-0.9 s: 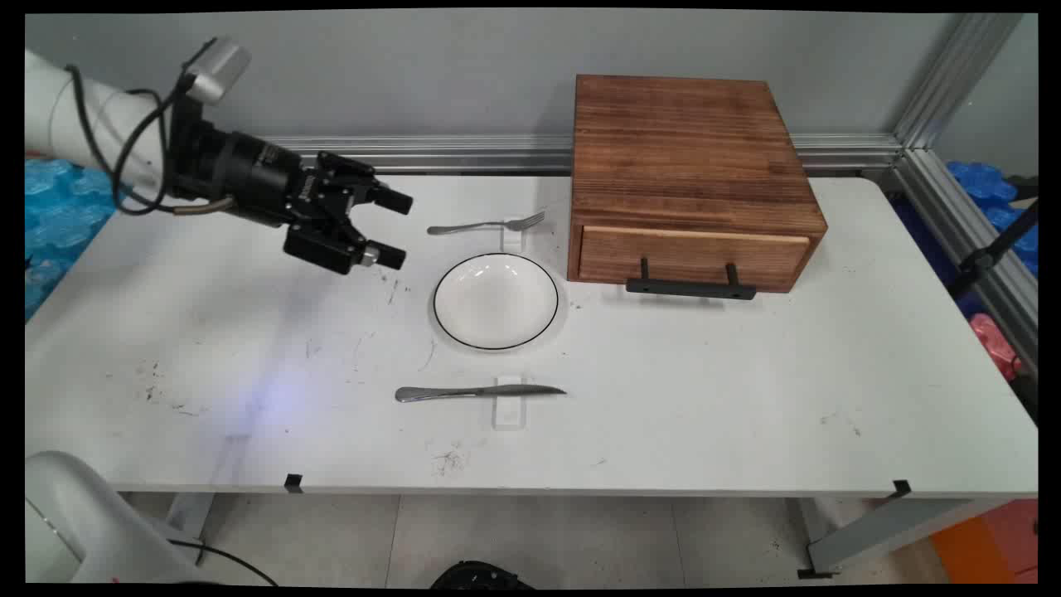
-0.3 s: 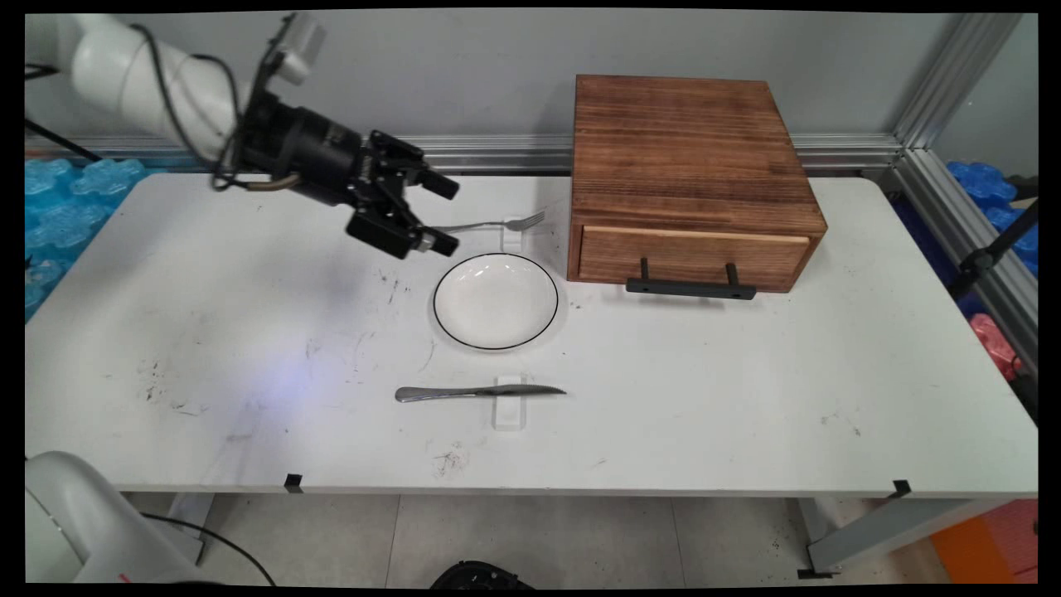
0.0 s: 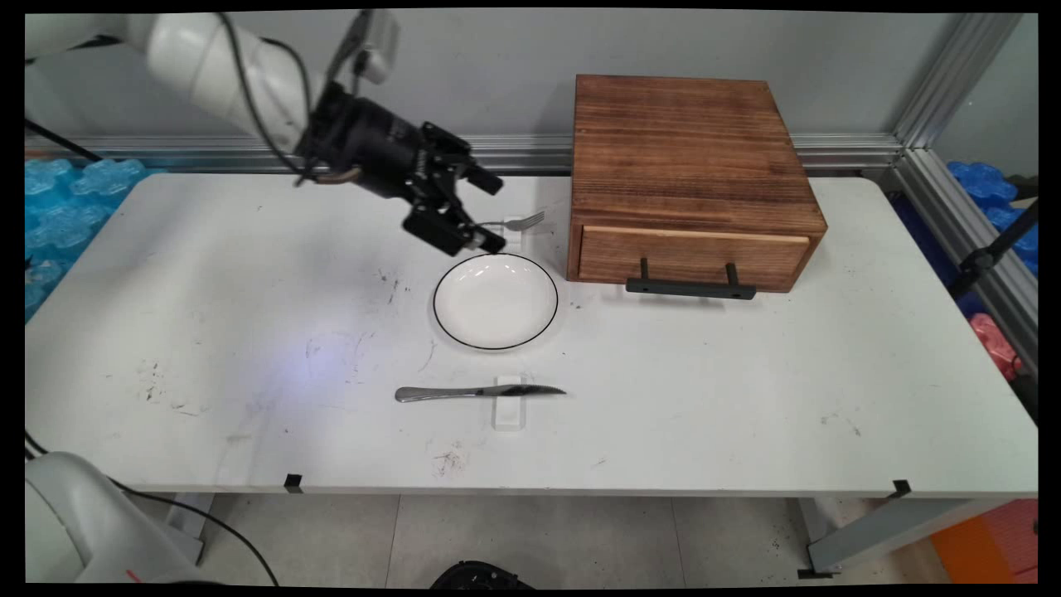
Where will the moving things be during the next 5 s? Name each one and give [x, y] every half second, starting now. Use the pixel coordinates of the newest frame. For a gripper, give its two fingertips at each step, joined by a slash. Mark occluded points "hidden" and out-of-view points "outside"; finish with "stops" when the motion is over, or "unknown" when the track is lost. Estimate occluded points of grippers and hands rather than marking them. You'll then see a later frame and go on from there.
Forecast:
wooden drawer with black handle: [693, 260] [693, 260] [693, 260] [693, 260] [693, 260] [693, 260] [693, 260] [696, 270] [699, 282] [702, 294] [705, 309]
black robot gripper: [499, 186]/[502, 245] [561, 186]/[567, 248] [617, 201]/[622, 263] [653, 229]/[657, 287] [669, 253]/[672, 308] [673, 272]/[675, 325] [673, 282]/[676, 338] [676, 301]/[680, 360] [678, 326]/[683, 389] [680, 353]/[685, 419] [682, 383]/[687, 454]

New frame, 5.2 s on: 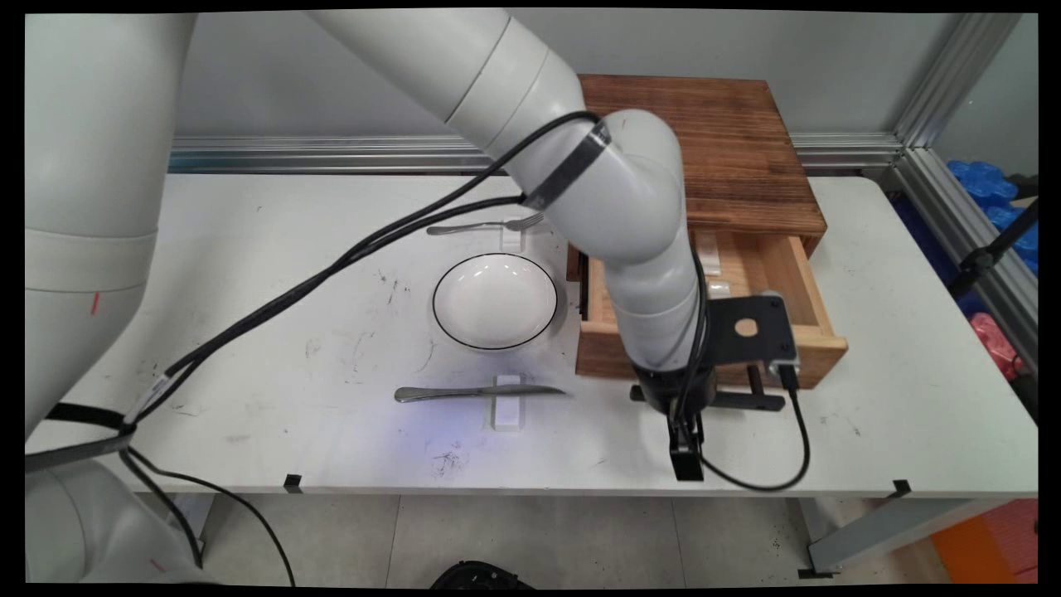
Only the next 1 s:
wooden drawer with black handle: [706, 315] [711, 332] [715, 348]
black robot gripper: [683, 396]/[688, 469] [685, 432]/[690, 510] [685, 464]/[689, 545]

